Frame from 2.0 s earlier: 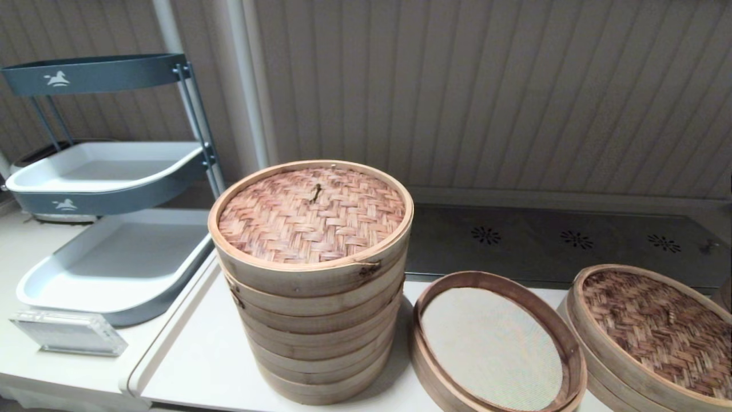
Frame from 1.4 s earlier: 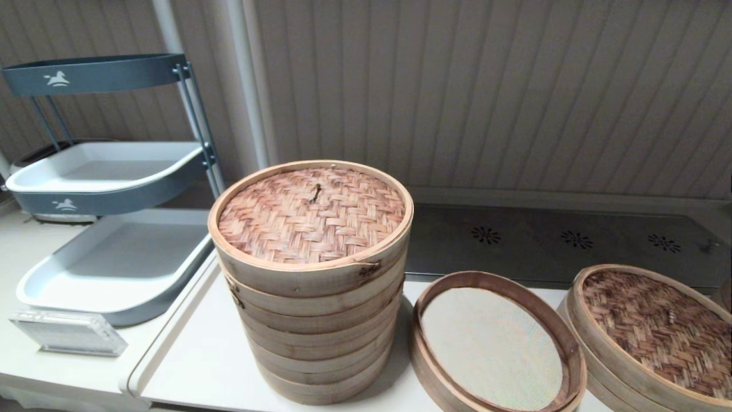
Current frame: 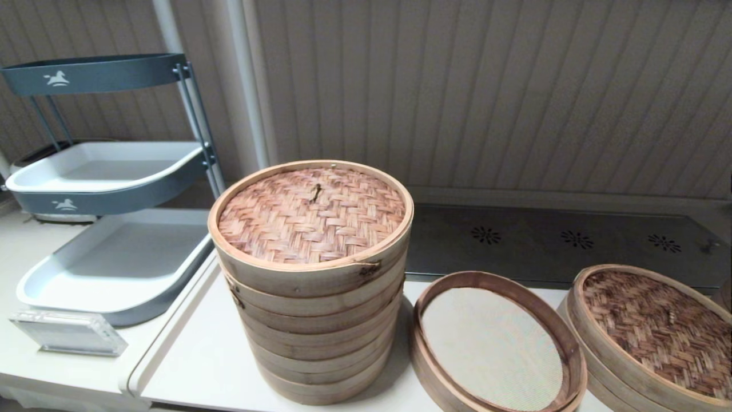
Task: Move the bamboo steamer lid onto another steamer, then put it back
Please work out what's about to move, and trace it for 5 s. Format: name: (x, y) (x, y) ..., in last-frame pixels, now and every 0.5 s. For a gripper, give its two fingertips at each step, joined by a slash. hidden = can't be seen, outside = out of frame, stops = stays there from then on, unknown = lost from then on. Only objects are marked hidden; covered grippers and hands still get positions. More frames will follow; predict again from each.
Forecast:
robot's right gripper: outside outside (693, 307)/outside (666, 312)/outside (651, 311)/(727, 333) (641, 314)/(716, 336) (657, 319)/(692, 329) (671, 328)/(674, 329) (675, 321)/(679, 322) (679, 313)/(682, 314) (683, 301)/(687, 302)

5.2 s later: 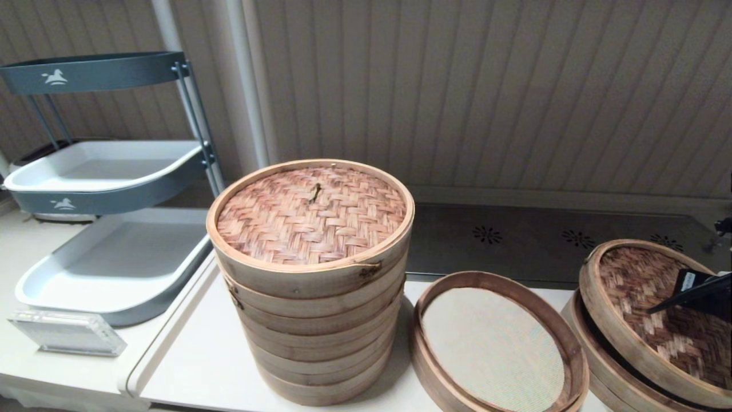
woven bamboo steamer lid: (675, 320) (663, 313) (632, 313) (590, 315) (546, 324) (524, 331) (515, 336) (511, 337) (507, 338) stops
robot's right gripper: (685, 293)/(689, 294) (668, 279)/(672, 280) (632, 278)/(635, 278) (583, 277)/(586, 277) (533, 283)/(536, 283) (513, 291)/(516, 291) (507, 298)/(509, 298) (501, 302)/(504, 302) (495, 302)/(498, 302) (496, 302)/(499, 302) (489, 305)/(510, 302)

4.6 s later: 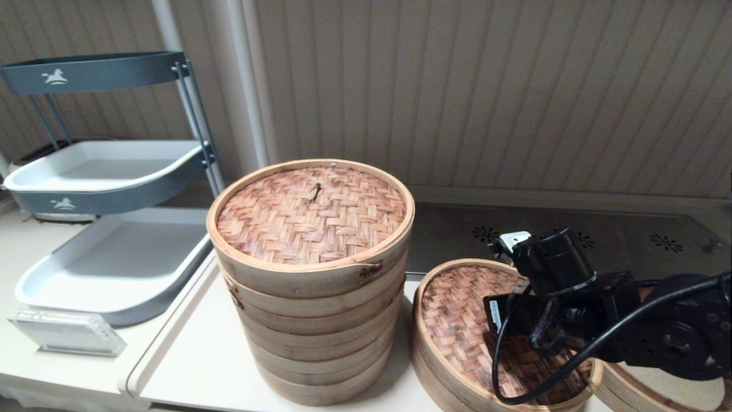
robot's right gripper: (496, 303)/(499, 302) (486, 305)/(514, 301) (498, 283)/(548, 278) (627, 283)/(630, 283) outside outside outside outside outside outside outside

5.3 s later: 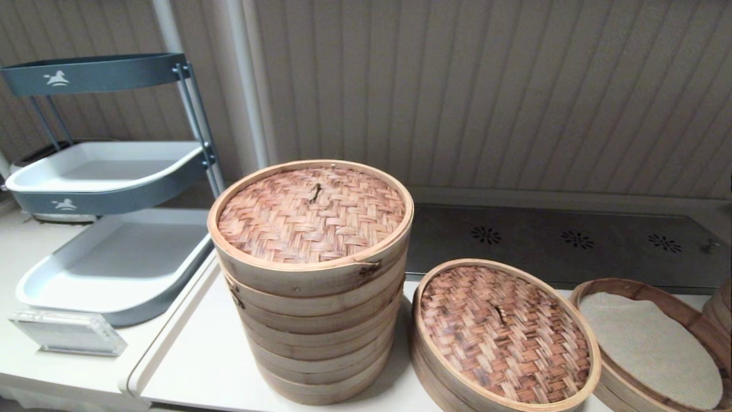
robot's right gripper: outside (651, 345)/(653, 344) (588, 340)/(596, 337) (536, 352)/(575, 333) (505, 341)/(555, 319) (486, 333)/(538, 311) (478, 330)/(531, 309) (498, 323)/(511, 318) (501, 318)/(503, 318) (508, 307)/(509, 307) (515, 299)/(517, 298)

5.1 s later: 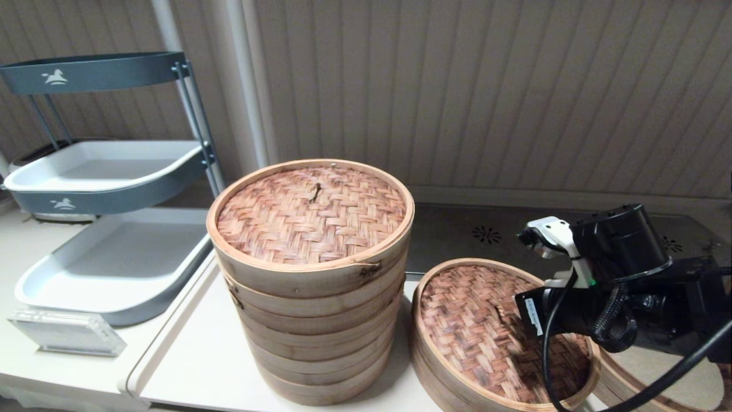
woven bamboo steamer lid: (504, 339) (504, 339) (504, 339) (504, 339) (504, 339) (504, 339) (509, 337) (513, 333) (519, 328) (532, 322) (558, 317)
robot's right gripper: (515, 299)/(517, 298) (503, 308)/(521, 302) (485, 316)/(527, 302) (477, 319)/(528, 303) (500, 313)/(502, 312) (501, 315)/(504, 314) (502, 307)/(505, 306) (506, 299)/(510, 298) (510, 295)/(513, 294) (525, 286)/(528, 285) (551, 280)/(555, 279)

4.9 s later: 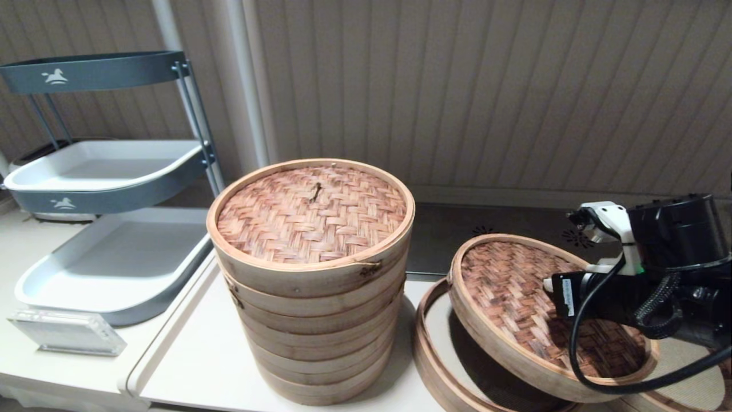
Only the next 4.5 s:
woven bamboo steamer lid: (552, 318) (590, 314) (628, 315) (651, 320) (675, 325) (683, 337) (680, 341) (674, 339) (672, 338) (669, 334)
robot's right gripper: (548, 281)/(551, 280) (585, 278)/(589, 278) (626, 279)/(630, 279) (660, 284)/(664, 284) (685, 295)/(690, 296) (695, 311)/(700, 312) (694, 314)/(699, 315) (685, 317)/(690, 318) (684, 319)/(689, 320) (678, 308)/(682, 309)

